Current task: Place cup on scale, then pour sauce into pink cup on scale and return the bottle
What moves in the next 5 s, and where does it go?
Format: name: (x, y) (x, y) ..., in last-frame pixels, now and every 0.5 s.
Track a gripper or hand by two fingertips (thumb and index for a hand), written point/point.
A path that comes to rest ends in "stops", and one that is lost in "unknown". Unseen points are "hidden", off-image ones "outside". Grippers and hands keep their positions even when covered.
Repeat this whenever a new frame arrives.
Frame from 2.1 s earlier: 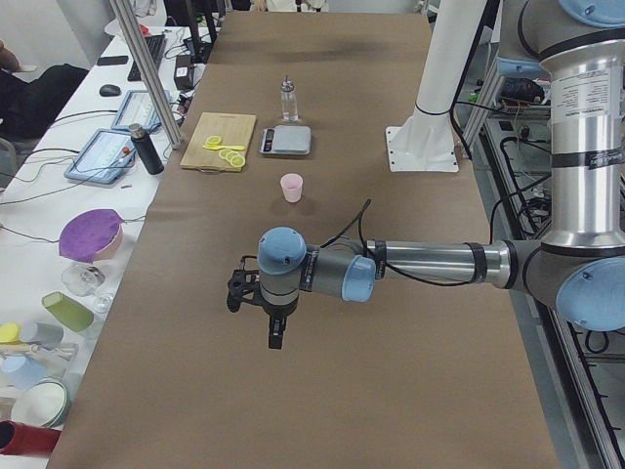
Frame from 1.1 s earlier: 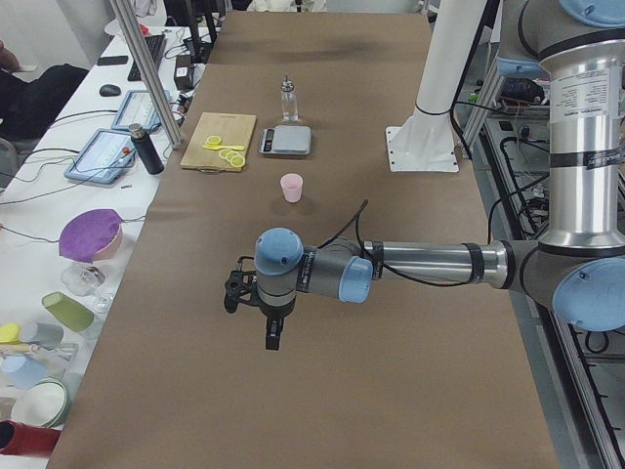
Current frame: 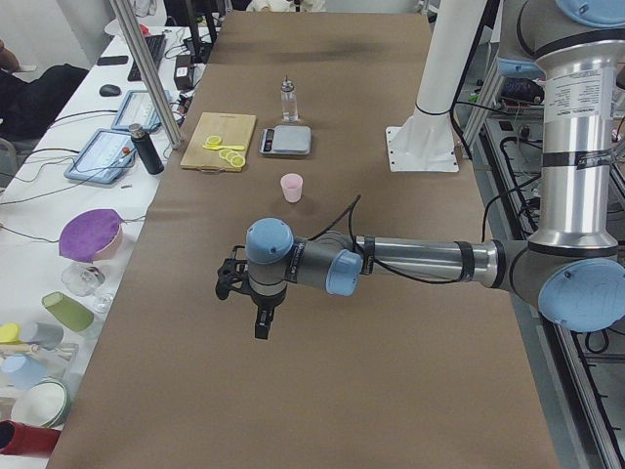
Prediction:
pink cup: (291, 188) (291, 188) (291, 188) (291, 188) (291, 188) (291, 188) (291, 188) (291, 188) (290, 186) (282, 146) (284, 133)
human hand: outside outside outside outside (13, 46)/(23, 45) (62, 64)/(70, 62) (100, 79)/(108, 78) (110, 86)/(121, 89) stops
robot's left gripper: (265, 333)/(272, 299) (264, 332)/(272, 298) (248, 287)/(255, 256) (262, 195)/(261, 172) (281, 190)/(279, 171) (288, 197)/(286, 179) (289, 200)/(287, 184) (290, 199)/(288, 186) (292, 190)/(292, 189) (286, 151)/(286, 151) (284, 123)/(284, 123)

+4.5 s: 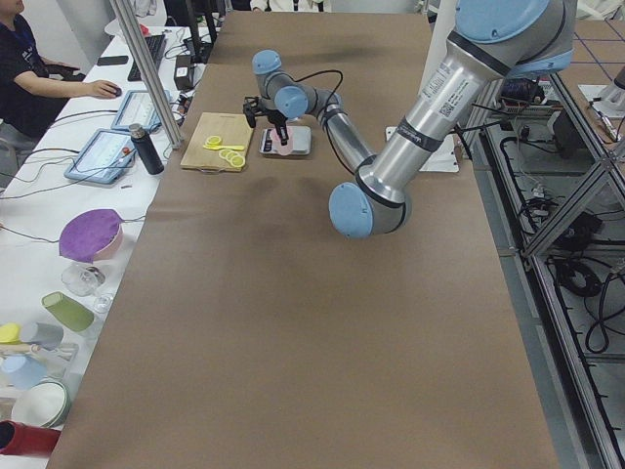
pink cup: (281, 142) (285, 133) (288, 126) stops
human hand: (110, 86)/(121, 90) (110, 86)/(121, 90) (105, 82)/(115, 84) (72, 65)/(82, 63) (23, 45)/(36, 46) outside outside outside outside outside outside
robot's left gripper: (285, 147)/(285, 146) (285, 124)/(285, 123) (292, 128)/(292, 128) (290, 126)/(289, 123) (281, 131)/(273, 114) (259, 145)/(254, 125) (249, 166)/(246, 145) (250, 171)/(247, 149) stops
robot's right gripper: (297, 8)/(297, 1) (297, 7)/(296, 0) (296, 7)/(296, 0) (294, 6)/outside (286, 4)/outside (287, 11)/(280, 3) (298, 29)/(295, 22) (321, 59)/(318, 51) (329, 83)/(325, 74) (324, 93)/(320, 83) (316, 99)/(310, 88)

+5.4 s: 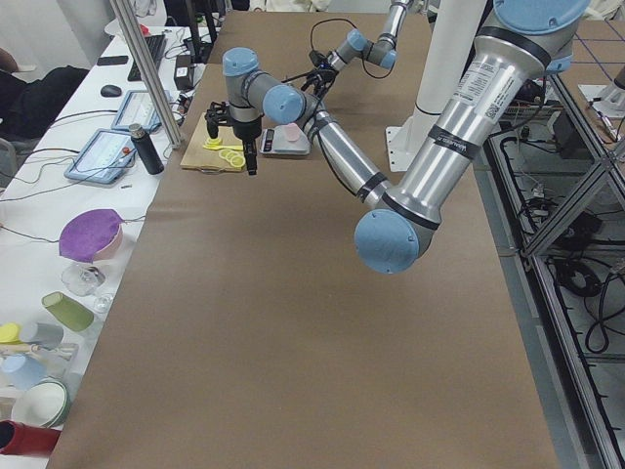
clear glass sauce bottle: hidden hidden hidden (289, 102) (289, 100) (288, 98) (288, 96) (291, 90) (294, 84) (295, 79) (289, 80)
robot's left gripper: (252, 174)/(250, 153) (252, 174)/(250, 152) (252, 174)/(250, 153) (252, 174)/(250, 153) (252, 174)/(250, 153) (252, 174)/(250, 153) (252, 175)/(250, 153) (253, 177)/(251, 156) (253, 181)/(251, 160) (252, 189)/(249, 168) (249, 194)/(247, 173)
robot's right gripper: (309, 101)/(303, 89) (302, 105)/(297, 92) (297, 106)/(292, 93) (295, 106)/(290, 93) (292, 106)/(288, 93) (291, 106)/(287, 95) (285, 102)/(282, 94) (282, 94)/(279, 83) (293, 89)/(288, 74) (294, 86)/(289, 71) (288, 92)/(283, 77)

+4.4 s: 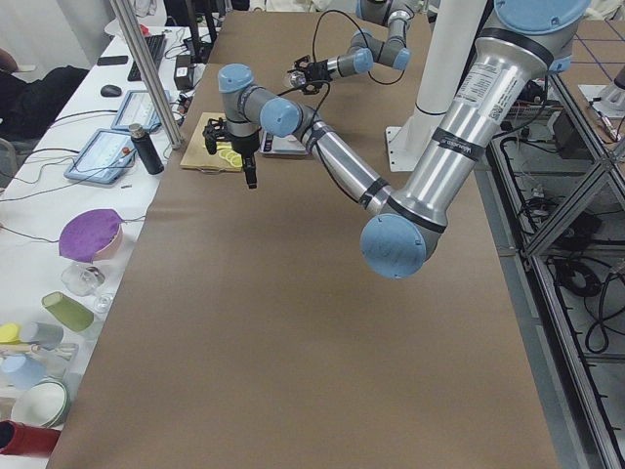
clear glass sauce bottle: (296, 79) (290, 80) (284, 81) (279, 82) (277, 80) (275, 78) (275, 82) (274, 84) (272, 74) (277, 73) (278, 78)
robot's left gripper: (253, 188)/(250, 166) (250, 193)/(247, 172) (247, 198)/(245, 177) stops
robot's right gripper: (294, 87)/(289, 71) (289, 91)/(284, 76) (283, 90)/(279, 77) (278, 85)/(273, 72) (274, 82)/(271, 70) (273, 82)/(270, 70) (276, 88)/(272, 74) (273, 89)/(269, 74) (270, 78)/(268, 64) (274, 77)/(275, 67) (274, 82)/(277, 73)

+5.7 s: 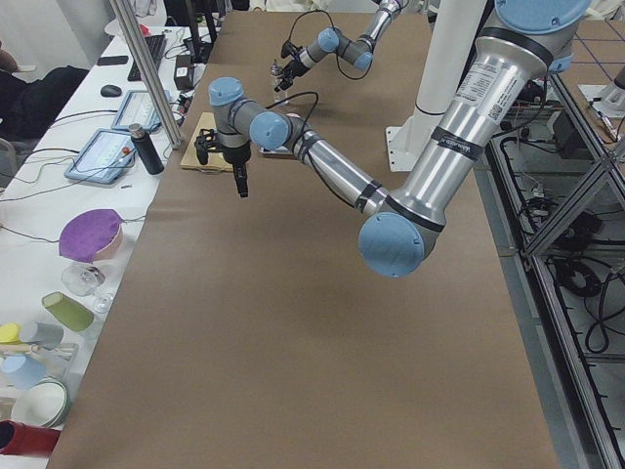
robot's left gripper: (244, 196)/(242, 175) (244, 197)/(242, 175) (244, 199)/(241, 178) (243, 202)/(240, 180) (243, 201)/(240, 180) (243, 202)/(240, 180) (243, 203)/(240, 181) (243, 203)/(240, 181) (242, 198)/(241, 176) (229, 210)/(233, 186) (199, 289)/(212, 259)
robot's right gripper: (277, 88)/(278, 79) (278, 89)/(278, 80) (280, 93)/(277, 84) (278, 93)/(275, 85) (275, 93)/(272, 85) (276, 93)/(271, 84) (278, 91)/(272, 80) (291, 85)/(284, 75) (299, 68)/(294, 60) (289, 32)/(285, 23) (289, 13)/(287, 4)

